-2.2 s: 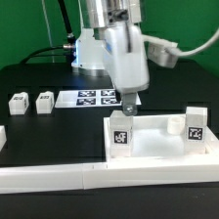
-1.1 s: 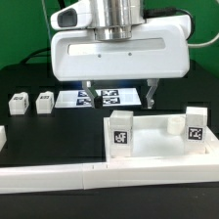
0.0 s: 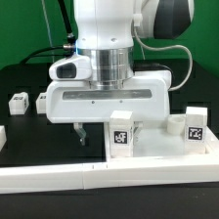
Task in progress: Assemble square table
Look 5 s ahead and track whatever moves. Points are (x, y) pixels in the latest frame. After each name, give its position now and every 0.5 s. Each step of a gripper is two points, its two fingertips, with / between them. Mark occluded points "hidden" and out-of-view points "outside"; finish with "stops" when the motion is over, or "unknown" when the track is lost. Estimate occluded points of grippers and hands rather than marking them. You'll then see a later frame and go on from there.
white square tabletop: (159, 142) (159, 142) (159, 142) (156, 141) (140, 136) (123, 131) (118, 131) (112, 131) (104, 132) (99, 134) (95, 139)
white table leg: (121, 137) (121, 137) (121, 137) (121, 135) (117, 130) (119, 126) (134, 119) (145, 115) hidden hidden (132, 109)
white table leg: (196, 132) (196, 132) (196, 132) (193, 131) (181, 121) (167, 111) hidden hidden hidden (99, 102) (81, 106)
gripper: (90, 145)/(128, 144) (101, 145)/(117, 145) (105, 145)/(109, 145) (105, 145)/(109, 145) (92, 141)/(95, 141) (85, 142)/(88, 141) (87, 144)/(88, 143) (112, 145)/(111, 144) (130, 145)/(128, 144) (126, 142)/(123, 142) (143, 142)/(139, 141)

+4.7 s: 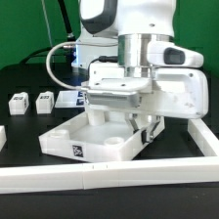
white square tabletop: (102, 136) (90, 142) (111, 141) (132, 141) (140, 141) stops
white table leg: hidden (132, 109) (145, 109) (157, 109) (163, 109) stops
white table leg: (95, 103) (71, 108) (84, 109) (97, 110) (102, 111) (103, 112) stops
gripper: (143, 141)/(140, 141) (140, 142)/(137, 142) (146, 142)/(143, 142) (162, 143)/(159, 143) (188, 144)/(184, 143) (186, 145)/(176, 144) (187, 147)/(151, 144) (186, 148)/(149, 144) (168, 97)/(127, 87) (92, 92)/(54, 81) (83, 97)/(51, 85)

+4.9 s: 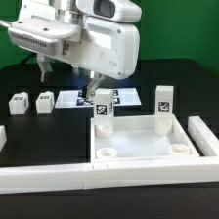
gripper: (84, 97)/(50, 85) (70, 98)/(52, 85) (51, 96)/(50, 83) (44, 96)/(54, 85) (29, 95)/(53, 87) (30, 94)/(60, 89) (22, 96)/(54, 92) (31, 97)/(62, 93) (35, 97)/(64, 92) (37, 100)/(65, 93) (36, 97)/(64, 90)

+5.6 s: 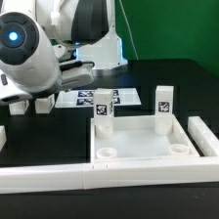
white table leg: (45, 102) (43, 101) (41, 101) (40, 102) (42, 101) (44, 101) (43, 93) (38, 63) (27, 58) (20, 41) (54, 56)
white table leg: (19, 103) (19, 103) (18, 104) (15, 104) (13, 103) stops
gripper: (35, 98)/(63, 90) (30, 100)/(57, 92) (31, 101)/(58, 93) (32, 103)/(58, 94) (28, 106)/(53, 96) (36, 103)/(47, 99) (37, 103)/(48, 99) (33, 68)/(45, 64) (21, 64)/(34, 59) (5, 46)/(19, 41) (50, 62)/(67, 58)

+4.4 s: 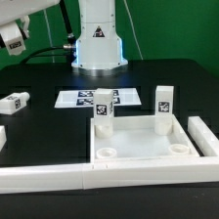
white square tabletop: (142, 142) (142, 142) (142, 142) (142, 142) (142, 142) (142, 142) (142, 142) (142, 142) (143, 142) (145, 141) (151, 141)
white table leg: (164, 110) (164, 110) (164, 110) (164, 110) (164, 110) (164, 110) (164, 110) (164, 110) (164, 110) (164, 109) (169, 109)
white table leg: (104, 113) (104, 113) (104, 113) (104, 113) (104, 113) (104, 113) (104, 113) (104, 113) (104, 113) (104, 113) (109, 113)
white table leg: (13, 38) (46, 53) (90, 66) (134, 79) (162, 88) (178, 98) (186, 112) (186, 113) (186, 116) (186, 123) (190, 128)
gripper: (6, 46)/(21, 41) (36, 60)/(52, 55) (70, 66)/(89, 64) (89, 75)/(109, 74) (163, 92)/(184, 90) (165, 99)/(185, 97) (176, 113)/(195, 112) (176, 115)/(195, 114) (174, 119)/(193, 117) (174, 126)/(193, 124) (188, 131)/(206, 129)

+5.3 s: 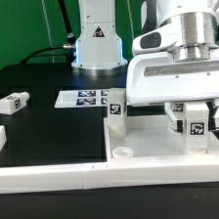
gripper: (185, 131)/(209, 129) (175, 131)/(217, 129) (173, 125)/(217, 123) (170, 122)/(215, 120) (170, 123)/(215, 122) (182, 124)/(204, 124) (183, 123)/(202, 126) (186, 122)/(193, 128) (185, 118)/(198, 127) (181, 118)/outside (178, 119)/outside

